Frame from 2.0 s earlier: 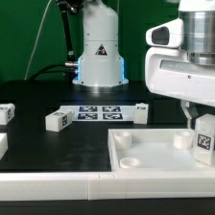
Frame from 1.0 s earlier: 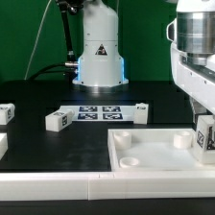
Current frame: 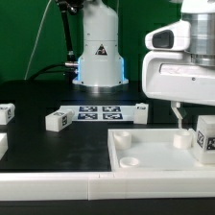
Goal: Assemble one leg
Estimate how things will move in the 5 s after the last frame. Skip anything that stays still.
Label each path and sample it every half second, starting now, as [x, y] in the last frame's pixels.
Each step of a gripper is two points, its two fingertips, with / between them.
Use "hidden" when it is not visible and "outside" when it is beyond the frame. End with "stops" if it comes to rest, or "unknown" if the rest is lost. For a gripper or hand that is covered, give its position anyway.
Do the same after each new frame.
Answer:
gripper: [190, 129]/outside [189, 133]/outside [198, 133]/outside [199, 133]/outside [198, 132]/outside [202, 131]/outside [208, 130]/outside [203, 125]/outside [193, 128]/outside [192, 131]/outside [188, 134]/outside

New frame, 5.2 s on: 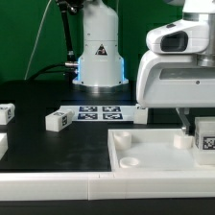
gripper: [194, 134]/outside [196, 132]/outside [198, 132]/outside [203, 131]/[213, 138] [206, 130]/[210, 138] [201, 126]/outside [192, 128]/outside [185, 132]/outside [184, 136]/outside [195, 136]/[213, 134] [194, 135]/[213, 136]

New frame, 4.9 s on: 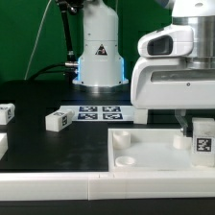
white table leg with markers: [204, 142] [204, 143] [205, 143] [206, 143] [206, 143] [206, 143] [206, 143] [206, 143] [204, 143] [195, 143] [186, 142]
white square tabletop: [158, 155] [158, 156] [160, 156] [160, 156] [160, 157] [160, 157] [160, 157] [159, 156] [157, 156] [152, 154] [147, 151]
gripper: [194, 135]/[213, 135] [195, 134]/outside [201, 133]/[213, 139] [206, 132]/[213, 139] [202, 130]/outside [192, 130]/outside [187, 133]/outside [185, 136]/outside [192, 137]/outside [193, 136]/[213, 137] [179, 134]/[199, 137]

